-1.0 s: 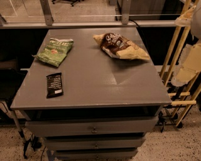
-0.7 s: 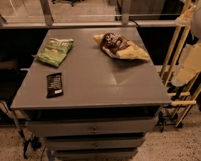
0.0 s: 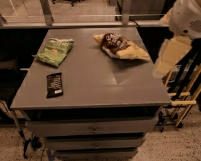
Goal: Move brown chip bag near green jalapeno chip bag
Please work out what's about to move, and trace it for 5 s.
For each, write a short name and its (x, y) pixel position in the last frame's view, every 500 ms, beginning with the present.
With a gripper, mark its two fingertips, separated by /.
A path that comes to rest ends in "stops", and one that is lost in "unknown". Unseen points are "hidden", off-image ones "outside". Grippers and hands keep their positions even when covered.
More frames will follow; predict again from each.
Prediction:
brown chip bag: (121, 47) (121, 47) (121, 47) (121, 47) (121, 47) (120, 47) (120, 47) (118, 48) (112, 50) (108, 43) (107, 41)
robot gripper: (157, 76)/(161, 23) (135, 70)/(144, 26) (128, 68)/(138, 26) (127, 67)/(138, 26) (125, 64)/(136, 28) (123, 61)/(133, 31) (121, 60)/(128, 38) (118, 56)/(124, 41) (116, 48)/(119, 39) (112, 36)/(114, 29) (111, 33)/(113, 26)

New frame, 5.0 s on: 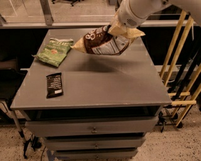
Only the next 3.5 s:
brown chip bag: (107, 41) (95, 38) (79, 33) (70, 30) (69, 31) (71, 35) (77, 43) (77, 43)
robot gripper: (111, 33)/(113, 26) (97, 30)/(99, 24) (83, 24)/(85, 18) (74, 21)/(76, 14) (73, 21)/(75, 15) (73, 26)/(76, 14) (73, 37)/(80, 8) (79, 39)/(86, 8)

